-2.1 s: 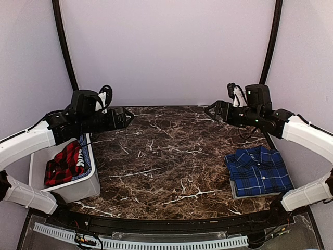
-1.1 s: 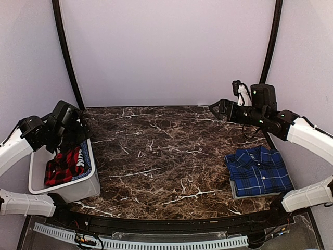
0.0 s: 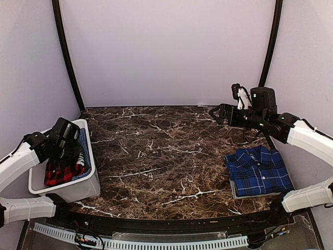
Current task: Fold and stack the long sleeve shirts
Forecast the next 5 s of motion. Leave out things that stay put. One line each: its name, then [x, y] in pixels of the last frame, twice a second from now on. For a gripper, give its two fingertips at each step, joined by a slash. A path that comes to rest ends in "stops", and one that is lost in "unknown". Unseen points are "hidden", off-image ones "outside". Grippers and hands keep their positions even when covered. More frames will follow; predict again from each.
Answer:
red and black plaid shirt: [65, 164] [75, 154] [95, 139] [138, 150] [145, 156] [145, 156] [145, 156] [146, 156] [148, 157] [148, 155] [150, 154]
robot's left gripper: [74, 153]/[74, 153] [67, 119]/[67, 119] [125, 108]/[125, 108] [162, 121]/[177, 120] [127, 143]/[140, 140] [127, 151]/[139, 148] [125, 150]/[132, 148] [140, 150]/[140, 150] [157, 133]/[157, 133] [170, 116]/[170, 116] [171, 114]/[172, 113]
robot's right gripper: [210, 112]/[226, 114] [209, 108]/[225, 111] [209, 109]/[224, 112] [209, 114]/[225, 116] [196, 129]/[212, 128] [189, 133]/[205, 132] [188, 133]/[205, 132] [182, 141]/[199, 137] [167, 158]/[184, 150] [156, 159]/[175, 150] [173, 150]/[173, 150]

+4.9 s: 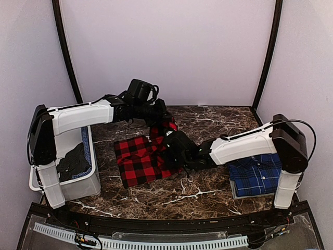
red and black plaid shirt: [149, 155] [155, 152] [163, 147] [167, 147] [177, 150] [179, 151] [181, 151] [181, 153] [181, 154] [181, 151] [180, 151]
robot's left gripper: [172, 116]/[172, 116] [155, 119]/[163, 116] [141, 146]/[151, 145] [145, 155]/[154, 156] [163, 163]/[163, 163] [174, 155]/[174, 155] [171, 170]/[171, 170] [170, 185]/[170, 185] [167, 197]/[167, 197] [164, 196]/[166, 198] [173, 147]/[184, 152]
robot's right gripper: [164, 153]/[173, 150] [196, 142]/[196, 142] [200, 131]/[201, 131] [195, 119]/[200, 120] [190, 121]/[202, 120] [188, 149]/[201, 146] [192, 148]/[205, 146] [186, 150]/[197, 148] [183, 139]/[193, 139] [183, 128]/[193, 128] [185, 130]/[195, 130]

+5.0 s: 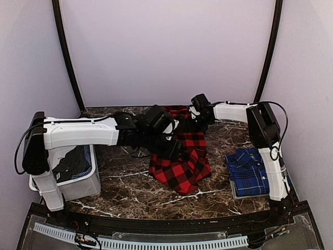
red and black plaid shirt: [180, 151] [180, 151] [180, 152] [180, 155] [179, 158] [179, 158] [179, 161] [180, 162] stops
robot's left gripper: [172, 149]/[184, 154] [172, 160]/[183, 165] [179, 163]/[180, 163] [168, 186]/[169, 186] [162, 186]/[168, 190] [158, 158]/[166, 159] [162, 166]/[167, 167] [158, 177]/[164, 178] [150, 186]/[159, 187] [152, 191]/[162, 193] [157, 192]/[159, 193]
robot's right gripper: [184, 130]/[195, 129] [185, 132]/[196, 131] [179, 139]/[190, 137] [178, 141]/[189, 140] [179, 140]/[191, 138] [181, 160]/[189, 157] [194, 181]/[195, 181] [201, 188]/[213, 182] [187, 165]/[202, 159] [190, 154]/[204, 149] [193, 154]/[207, 151]

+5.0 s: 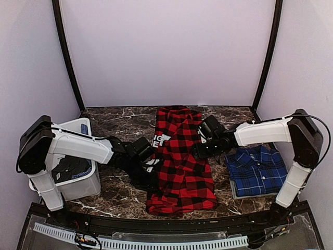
red and black plaid shirt: [181, 162] [181, 162] [181, 162] [181, 162] [178, 155] [176, 150] [174, 149] [174, 150] [174, 152] [174, 158] [174, 159]
robot's left gripper: [157, 192]/[159, 193] [158, 188]/[158, 188] [158, 185]/[158, 185] [152, 167]/[152, 167] [127, 97]/[127, 97] [87, 63]/[87, 63] [84, 63]/[84, 63] [84, 57]/[84, 57] [110, 77]/[110, 77] [122, 100]/[132, 99] [142, 131]/[155, 129]
robot's right gripper: [193, 154]/[207, 151] [194, 156]/[206, 154] [197, 157]/[200, 157] [199, 146]/[199, 146] [218, 103]/[218, 103] [258, 80]/[258, 80] [265, 71]/[265, 71] [273, 69]/[273, 69] [259, 79]/[260, 80] [229, 102]/[238, 103] [194, 141]/[203, 140]

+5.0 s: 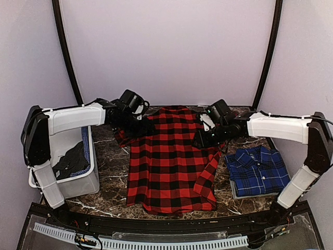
robot's left gripper: [142, 134]/[155, 132] [135, 167]/[147, 163] [128, 169]/[141, 165] [124, 169]/[137, 165] [119, 170]/[133, 166] [116, 169]/[129, 166] [115, 169]/[128, 165] [113, 169]/[126, 166] [117, 165]/[130, 162] [129, 171]/[142, 170] [124, 169]/[137, 167]
robot's right gripper: [192, 144]/[201, 142] [178, 169]/[187, 167] [195, 181]/[204, 179] [213, 181]/[223, 179] [191, 159]/[201, 159] [203, 162]/[212, 161] [216, 165]/[225, 164] [195, 162]/[204, 161] [199, 175]/[208, 173] [208, 183]/[218, 181] [219, 192]/[228, 191]

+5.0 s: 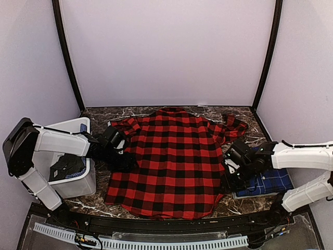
robot's left gripper: [124, 169]/[137, 167] [121, 169]/[135, 167] [112, 139]/[126, 137] [115, 125]/[127, 123] [110, 126]/[120, 122] [112, 126]/[118, 123] [117, 117]/[117, 117] [144, 105]/[144, 105] [171, 119]/[171, 119] [169, 130]/[177, 130] [130, 145]/[139, 144]
robot's right gripper: [219, 192]/[228, 191] [214, 179]/[223, 178] [203, 144]/[212, 145] [197, 115]/[215, 116] [199, 113]/[219, 113] [200, 112]/[219, 111] [197, 111]/[215, 111] [195, 109]/[213, 108] [198, 120]/[215, 119] [190, 134]/[205, 134] [175, 144]/[183, 144]

